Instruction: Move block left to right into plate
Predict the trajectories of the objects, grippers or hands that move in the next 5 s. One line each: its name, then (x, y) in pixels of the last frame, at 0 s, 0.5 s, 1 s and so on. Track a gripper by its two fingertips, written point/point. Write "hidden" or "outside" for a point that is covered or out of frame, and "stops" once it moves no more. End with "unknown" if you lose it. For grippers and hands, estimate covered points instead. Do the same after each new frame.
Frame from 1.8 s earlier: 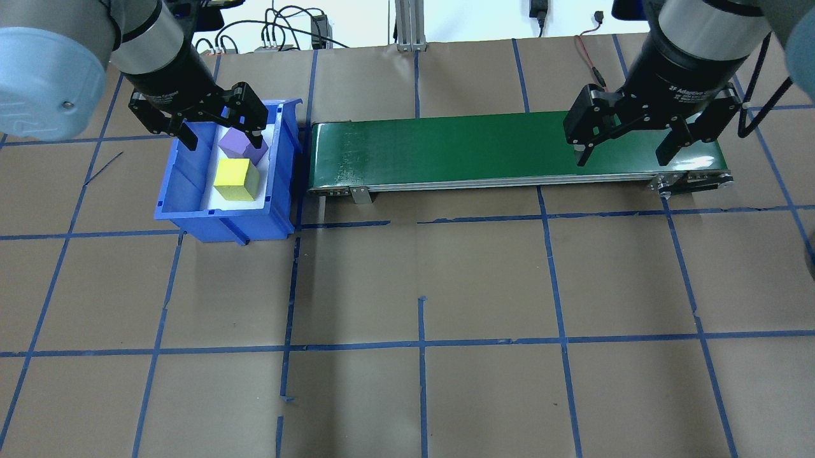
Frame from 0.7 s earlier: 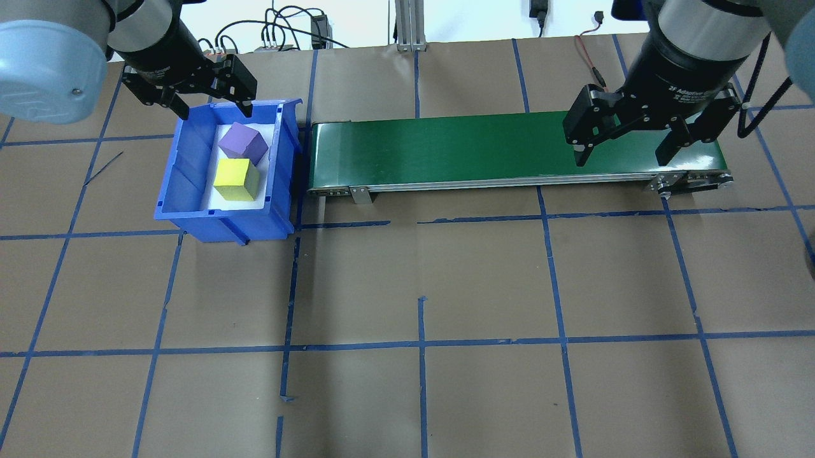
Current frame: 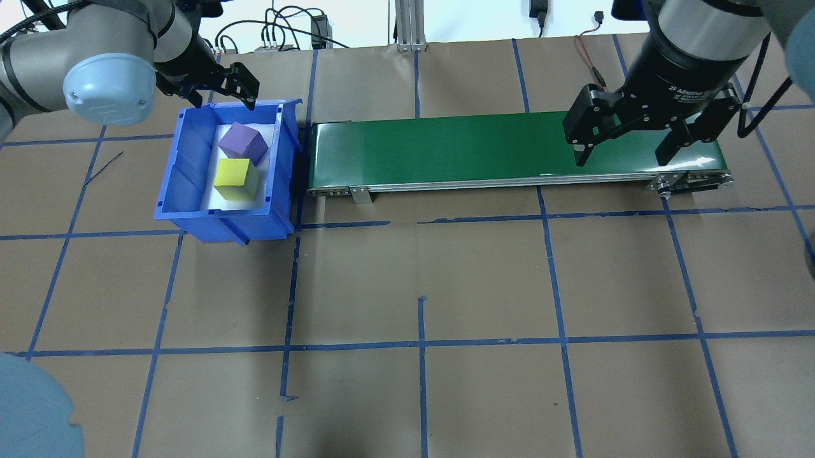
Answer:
yellow block: (237, 179) (237, 179) (237, 179) (237, 179) (237, 179) (237, 179) (235, 172) (235, 140) (244, 103) (293, 105) (312, 112)
robot's left gripper: (203, 102)/(252, 104) (205, 120)/(252, 124) (212, 138)/(256, 142) (209, 151)/(252, 154) (211, 160)/(251, 163) (221, 173)/(255, 176) (226, 176)/(253, 178) (196, 122)/(227, 124) (224, 101)/(258, 101) (279, 103)/(311, 101) (297, 111)/(326, 109)

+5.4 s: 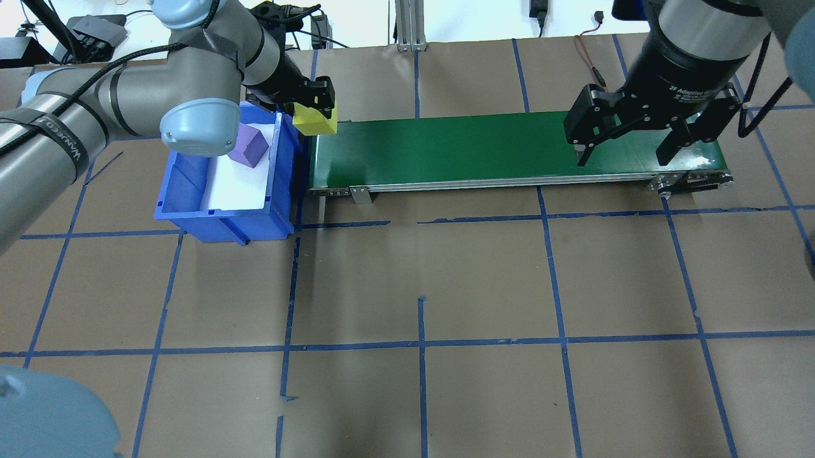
yellow block: (316, 117) (333, 138) (354, 136) (367, 136) (385, 136) (401, 135) (419, 134) (437, 134) (454, 133) (472, 132) (480, 132)
robot's left gripper: (293, 118)/(337, 115) (293, 126)/(338, 120) (278, 100)/(326, 95) (239, 81)/(289, 79) (205, 83)/(253, 88) (197, 89)/(240, 103) (213, 110)/(249, 128) (219, 121)/(253, 140) (226, 132)/(259, 150) stops
robot's right gripper: (581, 159)/(657, 159) (581, 159)/(657, 159) (581, 159)/(657, 159) (595, 155)/(671, 154) (629, 137)/(699, 144) (626, 111)/(683, 119) (618, 104)/(667, 112) (623, 112)/(669, 122) (619, 110)/(663, 119) (610, 104)/(651, 113) (616, 103)/(656, 111)

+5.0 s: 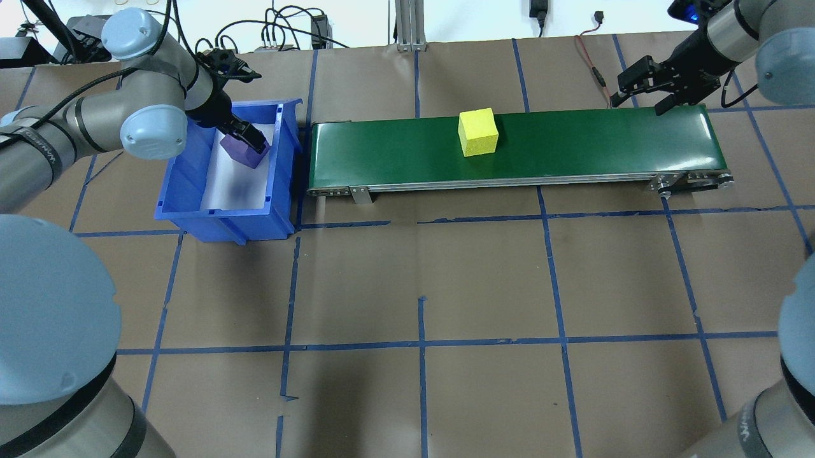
yellow block: (478, 132) (503, 131) (520, 130) (536, 129) (553, 129) (569, 128) (586, 127) (603, 127) (619, 127) (634, 127) (650, 126)
purple block: (244, 145) (241, 134) (229, 103) (242, 83) (299, 94) (332, 116) (341, 126) (340, 126) (353, 132) (369, 133) (385, 132)
robot's left gripper: (230, 132)/(260, 148) (237, 140)/(256, 149) (214, 94)/(236, 104) (223, 72)/(251, 78) (285, 86)/(313, 90) (327, 112)/(352, 117) (327, 122)/(351, 127) (318, 118)/(359, 127) (308, 106)/(351, 115) (272, 96)/(324, 106) (237, 103)/(295, 114)
robot's right gripper: (616, 102)/(656, 111) (615, 103)/(656, 111) (613, 106)/(653, 115) (613, 108)/(653, 117) (612, 109)/(652, 117) (611, 94)/(651, 102) (601, 99)/(639, 107) (597, 109)/(634, 117) (604, 113)/(641, 121) (626, 120)/(666, 125) (632, 121)/(674, 125)

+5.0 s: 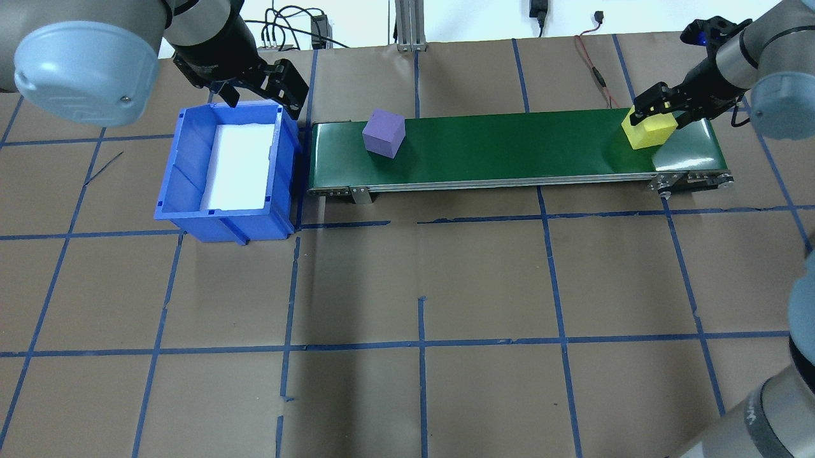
yellow block: (649, 126) (661, 125) (697, 117) (793, 160) hidden hidden hidden hidden hidden hidden hidden
purple block: (383, 132) (399, 132) (416, 131) (431, 130) (448, 130) (466, 129) (483, 128) (499, 127) (510, 127) (534, 126) (550, 125)
robot's left gripper: (240, 102)/(297, 114) (217, 107)/(274, 118) (219, 109)/(276, 119) (225, 110)/(282, 119) (225, 108)/(282, 118) (227, 110)/(284, 119) stops
robot's right gripper: (632, 121)/(674, 125) (648, 126)/(662, 126) (687, 117)/(700, 117) (808, 149)/outside outside outside outside outside outside (739, 184)/(788, 196) (661, 122)/(706, 141)

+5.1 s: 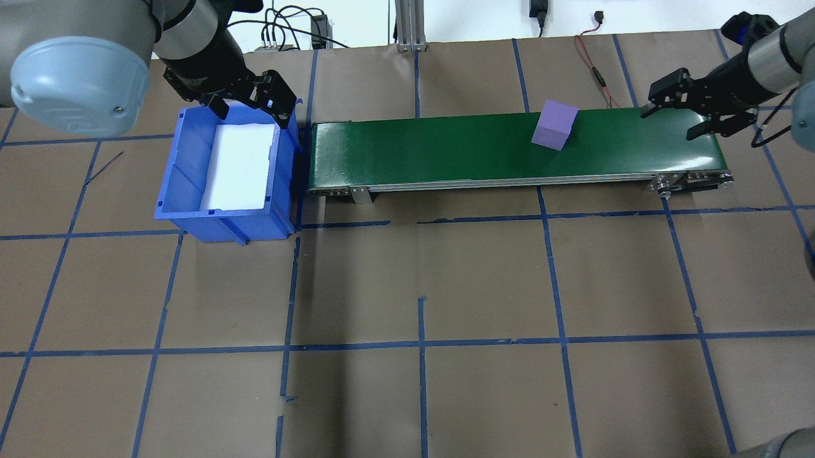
purple block: (554, 125) (571, 123) (588, 123) (607, 123) (635, 126) (708, 144) (811, 192) hidden hidden hidden hidden
robot's right gripper: (645, 115)/(688, 136) (607, 92)/(647, 116) (593, 90)/(631, 114) (595, 110)/(627, 127) (613, 123)/(630, 129) (684, 127)/(705, 129) outside outside outside outside (790, 177)/outside

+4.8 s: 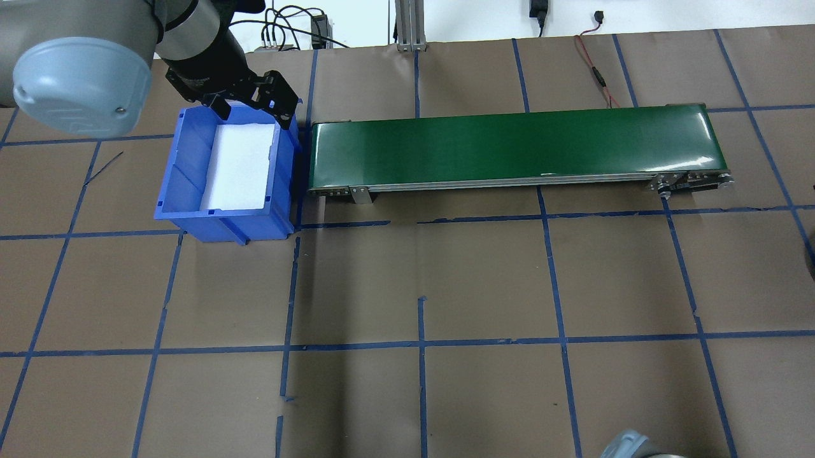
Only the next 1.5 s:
robot's right gripper: outside (717, 156)/(787, 153) (597, 157)/(668, 149) (578, 147)/(650, 138)

